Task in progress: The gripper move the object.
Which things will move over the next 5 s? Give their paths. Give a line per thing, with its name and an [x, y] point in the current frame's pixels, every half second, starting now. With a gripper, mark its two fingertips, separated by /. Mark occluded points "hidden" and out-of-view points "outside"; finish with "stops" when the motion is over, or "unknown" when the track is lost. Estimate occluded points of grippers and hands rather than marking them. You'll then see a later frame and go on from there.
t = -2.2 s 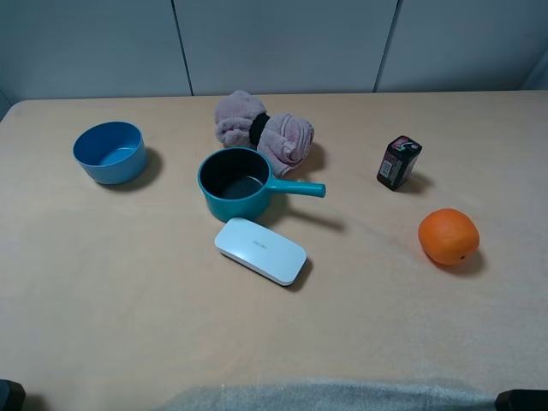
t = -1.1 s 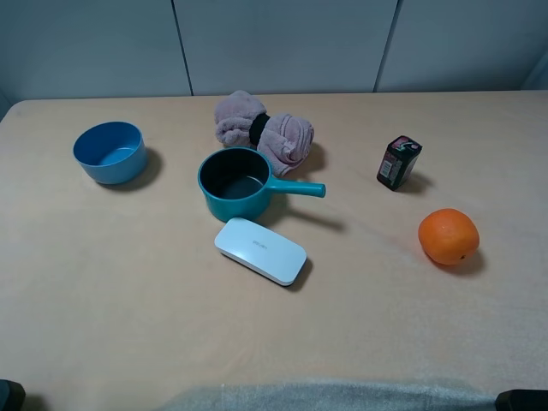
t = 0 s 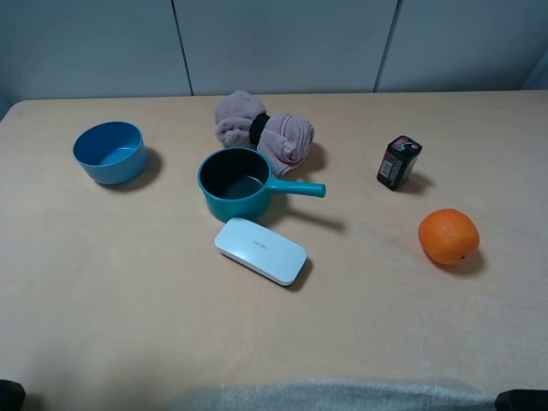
black robot gripper: outside outside outside [0, 154]/[35, 151] [23, 143]/[80, 145] [72, 135]/[126, 143] [101, 140]/[150, 151] [107, 148]/[155, 158] [114, 156]/[160, 166] [118, 160]/[163, 171] [119, 163]/[162, 173]

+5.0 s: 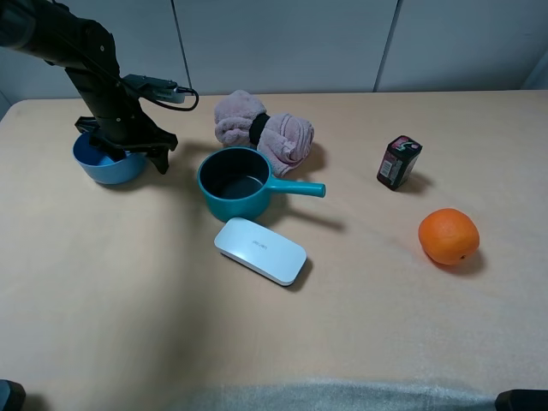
blue bowl: [110, 152] [110, 152] [108, 152] [108, 150] [114, 147] [126, 137] [136, 122] [166, 107] [214, 95] [259, 117] [304, 163]
black robot gripper: [118, 163]/[163, 173] [128, 165]/[153, 171] [139, 167]/[146, 170] [139, 166]/[144, 168] [145, 163]/[150, 164] [157, 155]/[162, 157] [168, 142]/[173, 145] [197, 132]/[203, 135] [244, 124]/[249, 128] [285, 150]/[290, 154] [324, 202]/[328, 207]

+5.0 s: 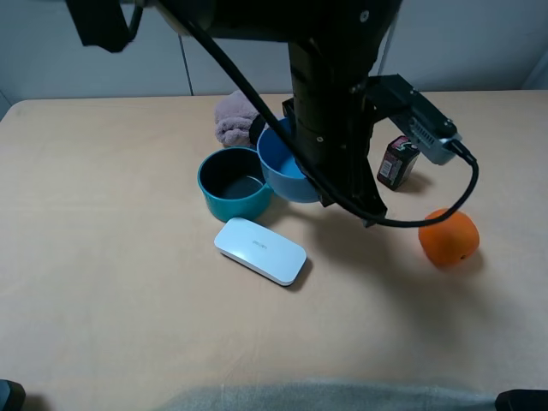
blue bowl: [301, 161] [332, 185] [347, 215] [356, 238] [360, 244] [365, 243] [365, 251] [365, 259] stops
black robot gripper: [322, 199]/[326, 205] [350, 230]/[354, 236] [360, 261]/[363, 267] [363, 283]/[366, 289] [366, 286]/[369, 292] [370, 285]/[374, 291] [367, 279]/[378, 299] [364, 272]/[382, 307] [363, 262]/[389, 312] [366, 252]/[395, 309] [362, 250]/[392, 309]

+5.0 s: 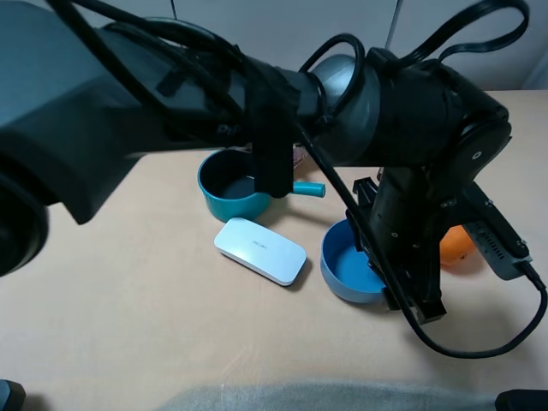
black robot gripper: [361, 250]/[392, 309] [376, 201]/[413, 256] [328, 127]/[370, 173] [225, 64]/[273, 97] [114, 46]/[168, 67] [0, 110]/[64, 124] outside outside outside outside outside

